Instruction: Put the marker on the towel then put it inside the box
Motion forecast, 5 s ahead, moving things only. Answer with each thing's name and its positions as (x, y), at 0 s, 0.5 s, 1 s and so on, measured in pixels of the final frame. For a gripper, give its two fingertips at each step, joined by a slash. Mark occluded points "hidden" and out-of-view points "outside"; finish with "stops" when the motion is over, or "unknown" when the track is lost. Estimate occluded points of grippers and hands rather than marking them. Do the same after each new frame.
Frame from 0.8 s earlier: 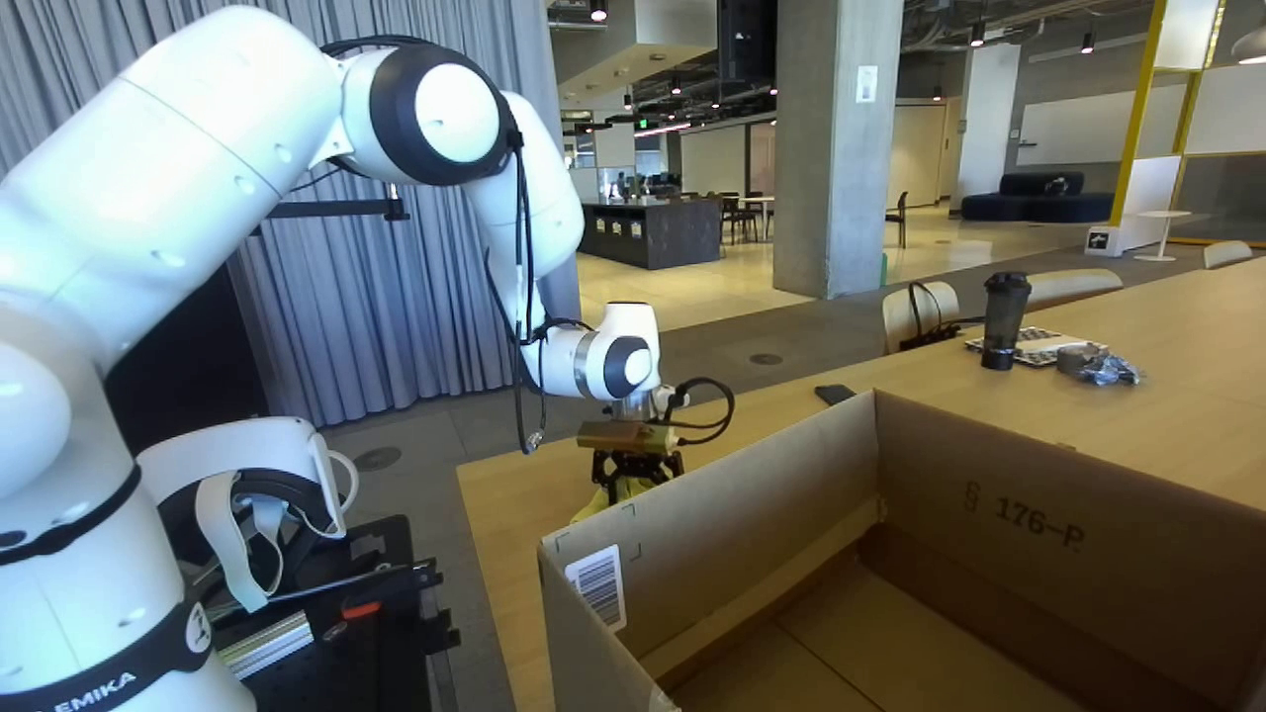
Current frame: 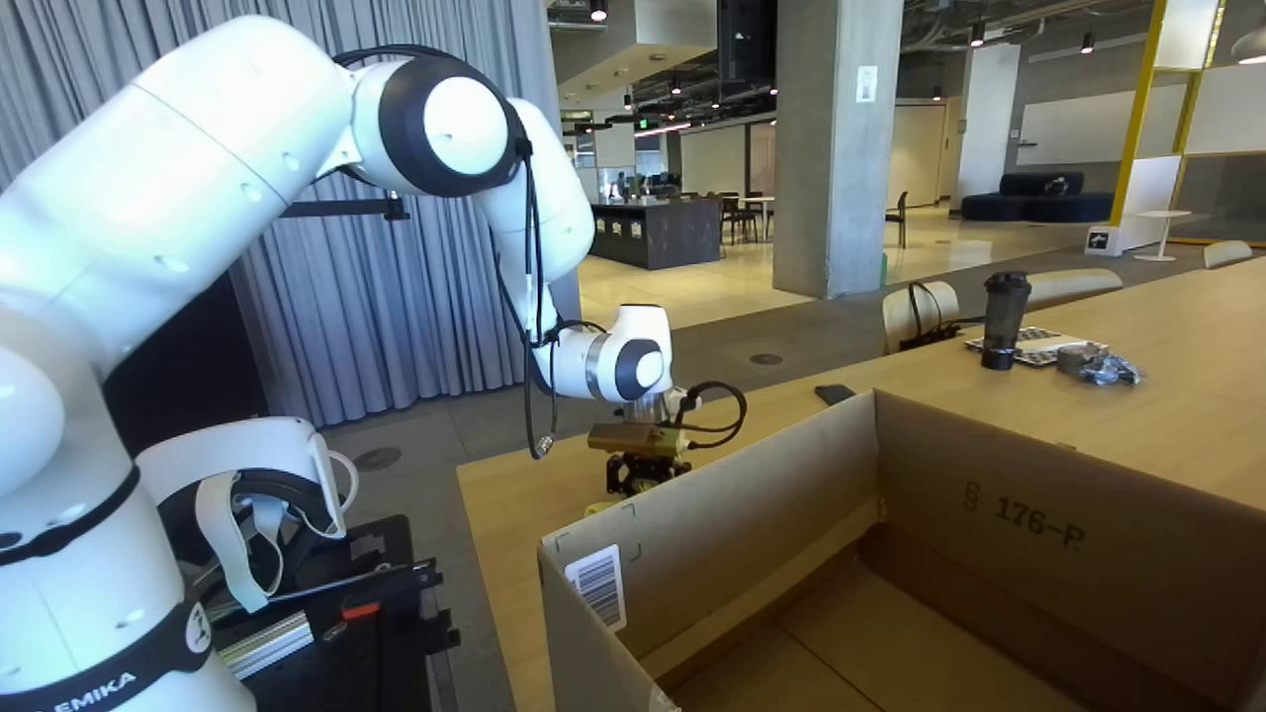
yellow towel: (637, 518) (640, 515) (652, 498) (675, 445) (706, 361) (732, 319) (777, 372) (847, 517) (847, 593) (846, 665) (839, 674)
gripper: (664, 520)/(639, 516) (653, 520)/(648, 520) (655, 500)/(650, 498) (675, 445)/(670, 444) (706, 360)/(702, 360) (726, 294)/(722, 294) (771, 367)/(767, 365) (828, 513)/(825, 508) (846, 608)/(843, 602) (846, 642)/(829, 601) (851, 603)/(822, 535)

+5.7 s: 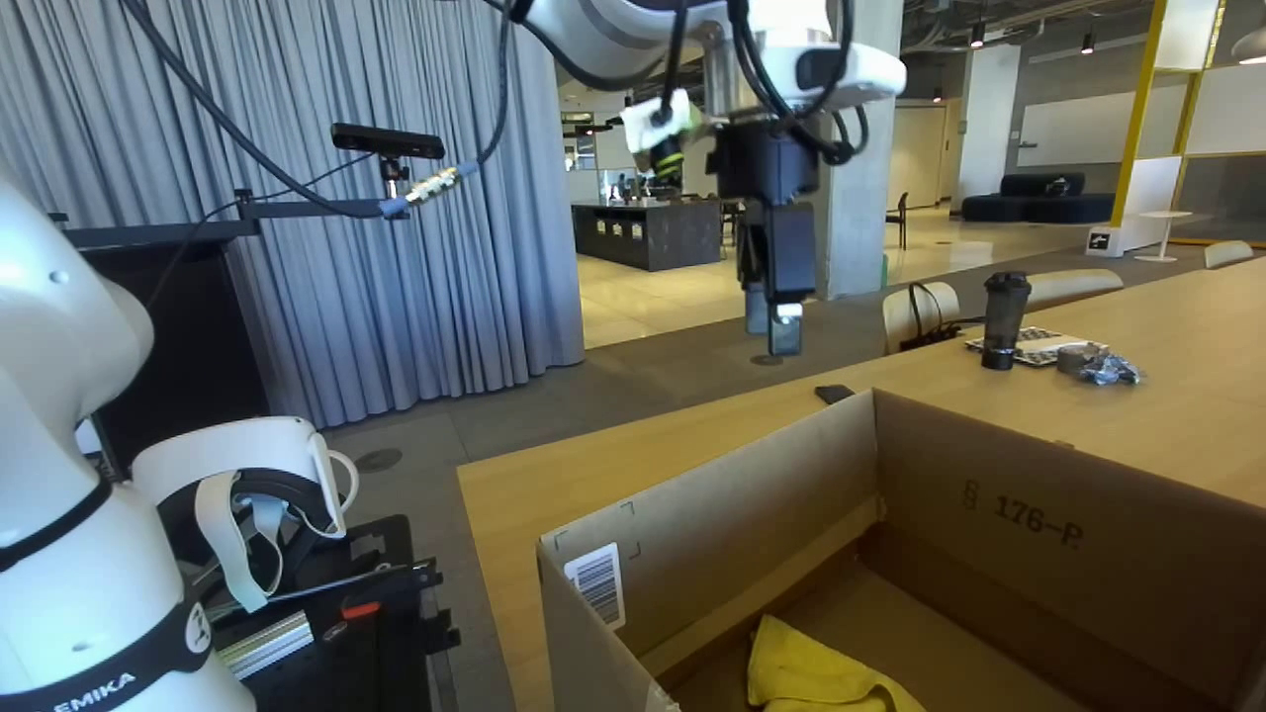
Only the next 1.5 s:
gripper: (789, 359)/(763, 339) (620, 197)/(612, 210) (528, 137)/(530, 153) (526, 155)/(528, 162)

